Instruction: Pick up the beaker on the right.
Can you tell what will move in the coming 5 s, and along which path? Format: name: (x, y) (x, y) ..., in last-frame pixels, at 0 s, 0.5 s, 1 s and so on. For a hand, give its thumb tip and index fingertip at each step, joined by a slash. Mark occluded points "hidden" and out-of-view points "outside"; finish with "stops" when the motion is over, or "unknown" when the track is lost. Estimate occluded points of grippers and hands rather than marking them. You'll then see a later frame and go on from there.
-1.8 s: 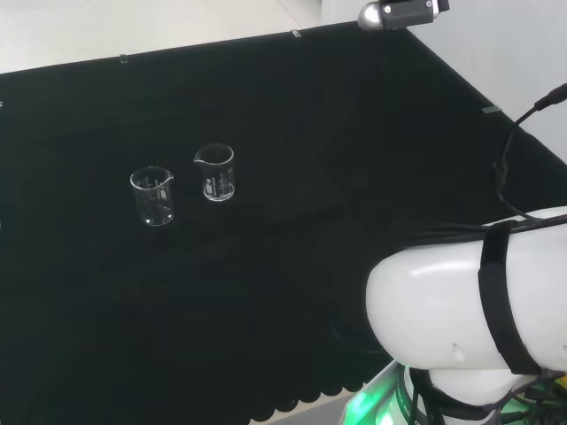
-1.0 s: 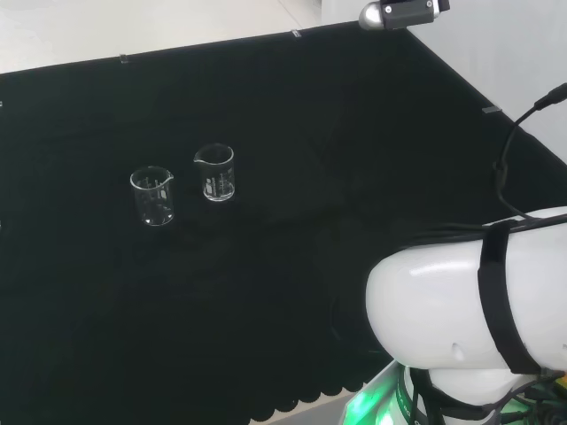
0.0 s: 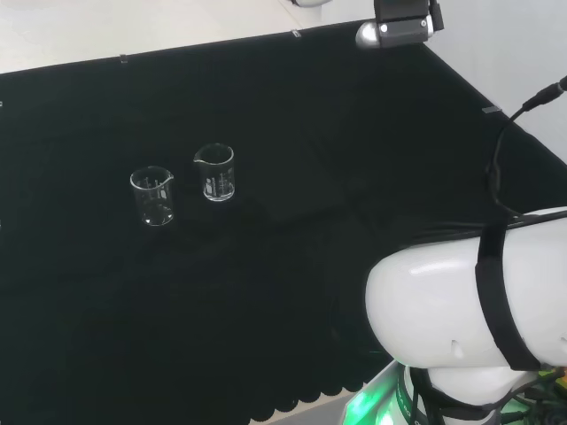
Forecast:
five-fingered robot hand: outside (301, 18)/(310, 0) (288, 31)/(299, 0) (263, 45)/(281, 2) (270, 56)/(285, 15) (277, 73)/(289, 30) (271, 95)/(279, 49) (268, 102)/(272, 54) (266, 114)/(267, 66) (259, 129)/(258, 86) (250, 134)/(247, 91)

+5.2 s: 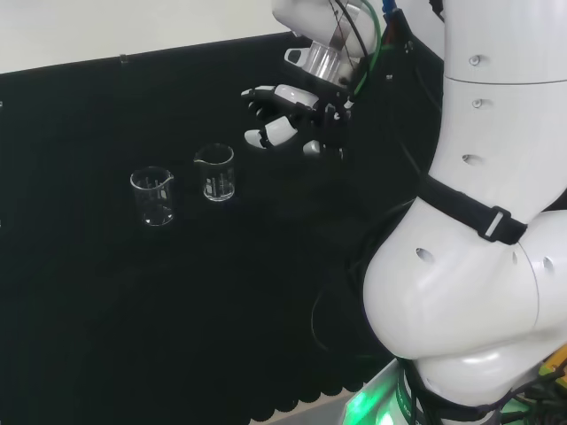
five-fingered robot hand: (247, 136)/(243, 94) (245, 143)/(240, 103) (245, 148)/(239, 107) (244, 152)/(236, 116) (246, 151)/(237, 118) (245, 153)/(235, 117) (240, 157)/(228, 121) (235, 161)/(221, 124) (230, 165)/(215, 128) (227, 168)/(212, 131) (225, 171)/(209, 134)

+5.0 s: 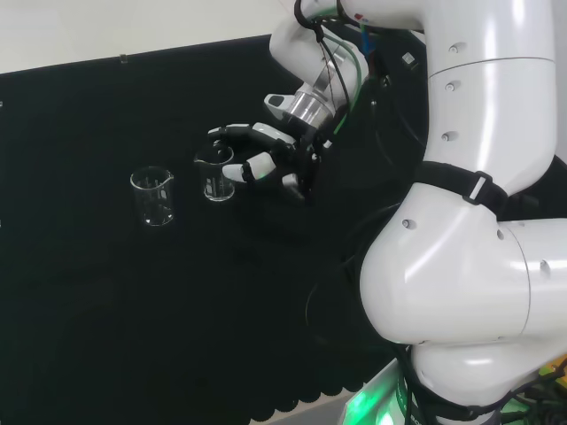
five-fingered robot hand: (225, 171)/(209, 134) (224, 172)/(209, 135) (221, 174)/(206, 137) (218, 177)/(202, 140) (215, 179)/(199, 144) (214, 179)/(198, 147) (213, 179)/(199, 149) (211, 180)/(197, 151) (208, 179)/(197, 152) (205, 179)/(198, 150) (202, 178)/(198, 149)

